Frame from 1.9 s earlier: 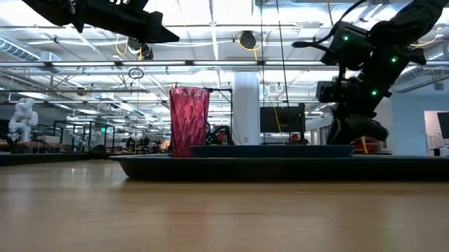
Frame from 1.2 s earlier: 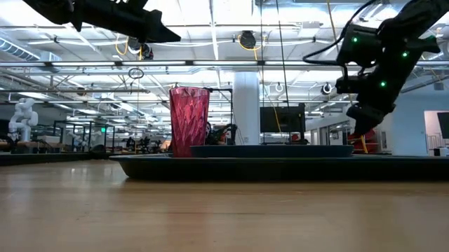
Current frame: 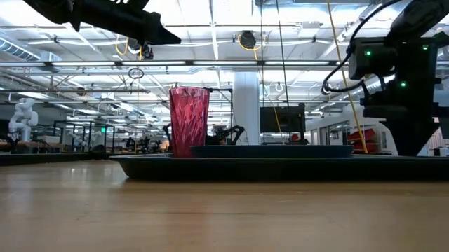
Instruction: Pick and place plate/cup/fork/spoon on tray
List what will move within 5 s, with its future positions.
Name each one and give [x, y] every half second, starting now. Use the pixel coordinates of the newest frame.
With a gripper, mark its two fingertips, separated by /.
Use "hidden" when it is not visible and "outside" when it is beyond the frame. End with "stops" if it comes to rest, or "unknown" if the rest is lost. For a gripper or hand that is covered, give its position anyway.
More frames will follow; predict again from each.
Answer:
black tray: [298, 167] [298, 167] [291, 167] [279, 167] [268, 167] [259, 167] [252, 167] [244, 167] stops
pink translucent cup: [189, 122] [189, 122] [186, 122] [180, 122] [174, 122] [170, 122] [166, 122] [161, 122] stops
dark blue plate: [272, 152] [272, 152] [265, 152] [255, 152] [245, 152] [238, 152] [231, 152] [224, 152] stops
robot's left gripper: [180, 41]/[181, 41] [180, 40]/[182, 40] [180, 40]/[182, 40] [180, 40]/[182, 40] [180, 40]/[182, 40] [180, 40]/[182, 40] [180, 39]/[182, 39] [180, 39]/[182, 39] [180, 39]/[182, 39] [166, 15]/[167, 14] [151, 33]/[151, 31]
robot's right gripper: [405, 152]/[412, 151] [416, 165]/[424, 165] [411, 165]/[418, 165] [398, 163]/[406, 164] [395, 161]/[402, 163] [390, 160]/[397, 162] [377, 156]/[384, 159] [370, 153]/[376, 156] [369, 153]/[374, 154] [349, 127]/[352, 129] [312, 54]/[310, 59]

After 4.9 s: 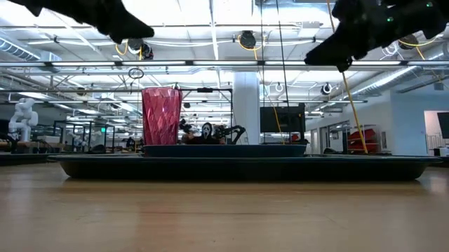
robot's left gripper: [155, 33]/[154, 32] [122, 45]/[121, 43] [114, 64]/[113, 61] [111, 63]/[109, 60] [110, 63]/[108, 60] [110, 60]/[108, 58] stops
robot's right gripper: [307, 57]/[306, 61] [341, 58]/[337, 64] [349, 60]/[344, 66] [354, 62]/[349, 68] [362, 62]/[355, 68] [362, 60]/[355, 65] [357, 57]/[350, 62] stops

